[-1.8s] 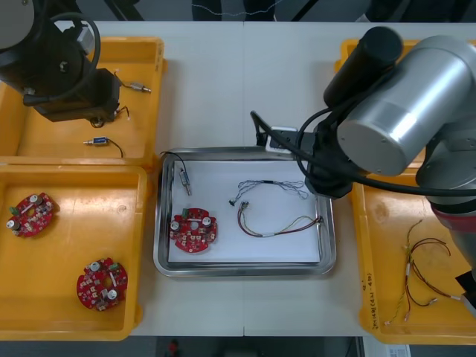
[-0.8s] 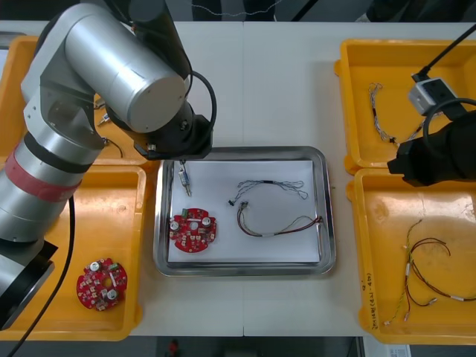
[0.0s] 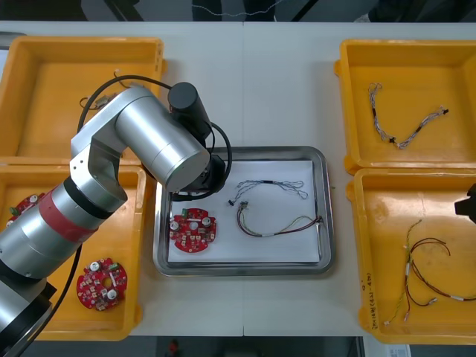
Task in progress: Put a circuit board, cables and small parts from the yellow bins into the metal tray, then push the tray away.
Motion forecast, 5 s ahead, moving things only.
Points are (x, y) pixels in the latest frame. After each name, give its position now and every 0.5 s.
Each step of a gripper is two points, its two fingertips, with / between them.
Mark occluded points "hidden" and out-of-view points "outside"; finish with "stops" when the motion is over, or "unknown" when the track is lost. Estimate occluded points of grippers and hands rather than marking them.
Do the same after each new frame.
robot's left gripper: (207, 183)/(199, 183) (212, 185)/(197, 185) (216, 185)/(192, 186) (194, 171)/(168, 174) (124, 147)/(96, 153) (67, 166)/(39, 174) (33, 189)/(4, 196) (16, 210)/outside (18, 206)/outside (21, 201)/outside (21, 202)/outside
robot's right gripper: (457, 210)/outside (461, 223)/outside (459, 223)/outside (459, 217)/outside (398, 214)/(422, 202) (319, 243)/(332, 219) (267, 258)/(275, 230) (254, 271)/(256, 244) (245, 279)/(246, 252) (245, 277)/(246, 250) (246, 275)/(246, 251)

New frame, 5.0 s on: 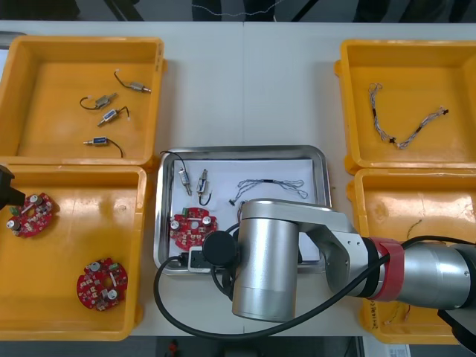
small metal solenoid with black wire: (202, 185) (205, 173) (204, 165) (202, 152) (213, 121) (207, 98) (208, 78) (211, 64) (213, 57) stops
metal tray with white liner: (245, 210) (245, 199) (242, 190) (242, 173) (249, 141) (243, 116) (243, 95) (245, 81) (247, 73) stops
robot's right gripper: (246, 275)/(246, 251) (245, 261)/(246, 253) (241, 251)/(241, 243) (245, 231)/(245, 225) (252, 196)/(252, 190) (244, 165)/(244, 160) (242, 142)/(243, 137) (247, 126)/(247, 121) (245, 120)/(246, 115) (242, 130)/(243, 107) (238, 148)/(241, 122)

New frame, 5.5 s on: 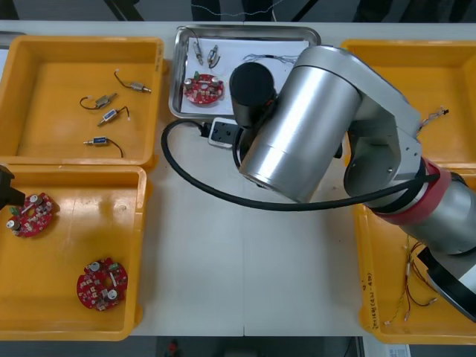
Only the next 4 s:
robot's right gripper: (270, 169)/(278, 143) (292, 165)/(312, 144) (339, 176)/(365, 167) (413, 188)/(441, 187) (445, 200)/(474, 203) (457, 202)/outside stops

